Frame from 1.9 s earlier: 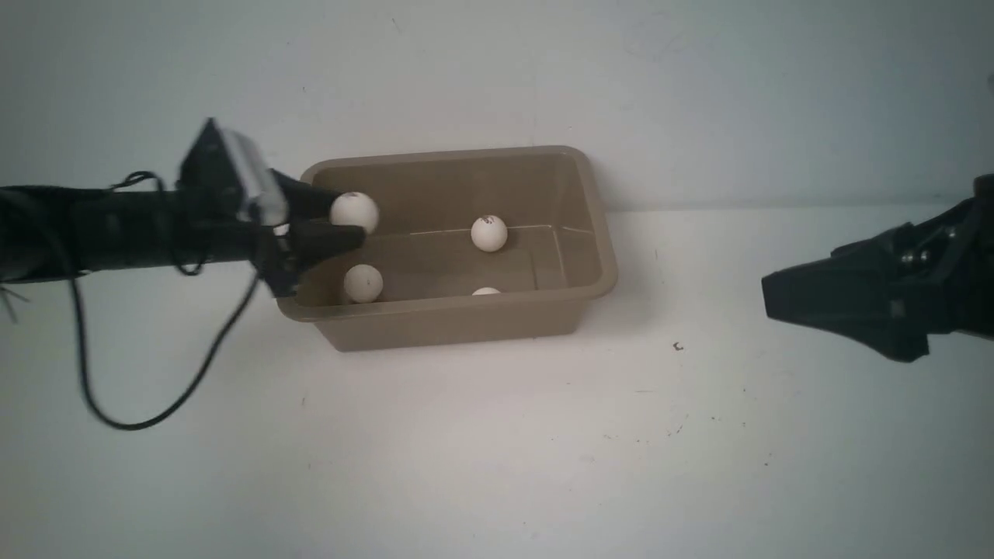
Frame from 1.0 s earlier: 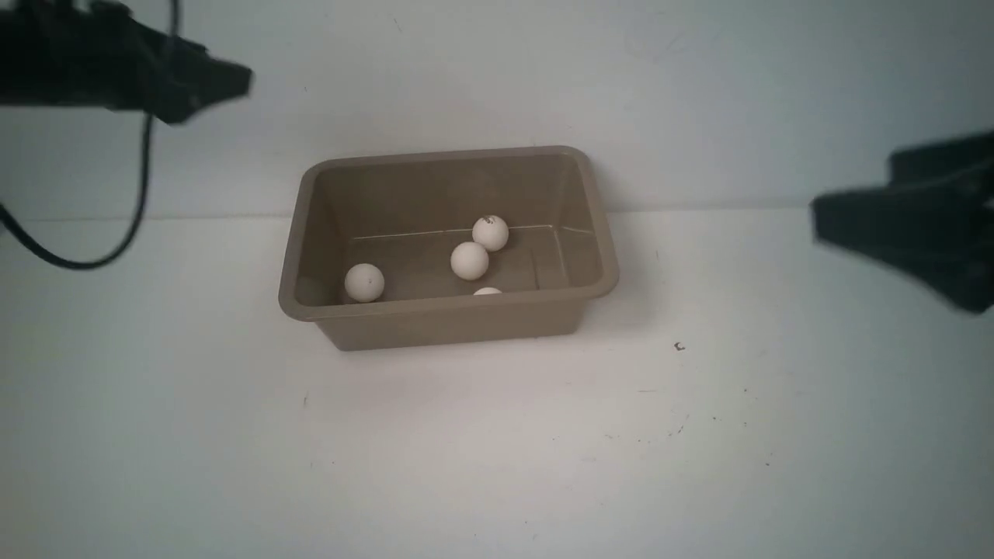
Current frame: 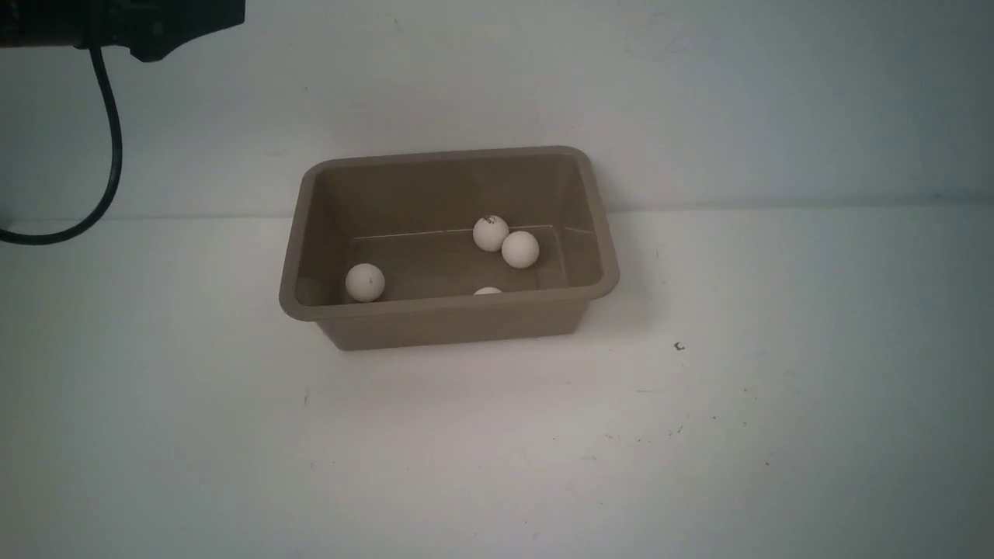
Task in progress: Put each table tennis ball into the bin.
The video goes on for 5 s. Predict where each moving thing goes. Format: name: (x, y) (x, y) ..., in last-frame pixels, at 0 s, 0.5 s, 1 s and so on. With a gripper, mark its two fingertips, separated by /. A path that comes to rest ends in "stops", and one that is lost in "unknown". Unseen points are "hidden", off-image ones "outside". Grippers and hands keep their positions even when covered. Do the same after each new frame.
white table tennis ball: (520, 248) (508, 254) (495, 258) (489, 260) stops
robot's left gripper: outside/(243, 5) outside/(247, 7) outside outside outside outside (499, 11)/(544, 38) (312, 237)/(362, 261) (119, 461)/(184, 492) (58, 554)/outside outside

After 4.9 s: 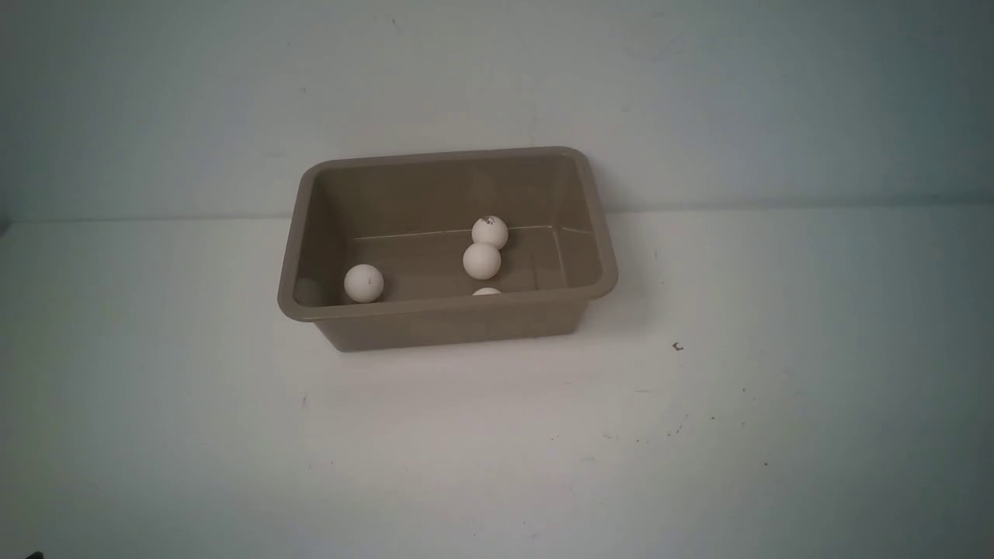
robot's right gripper: outside outside outside outside outside outside (992, 544)/outside (992, 544)/outside outside outside outside

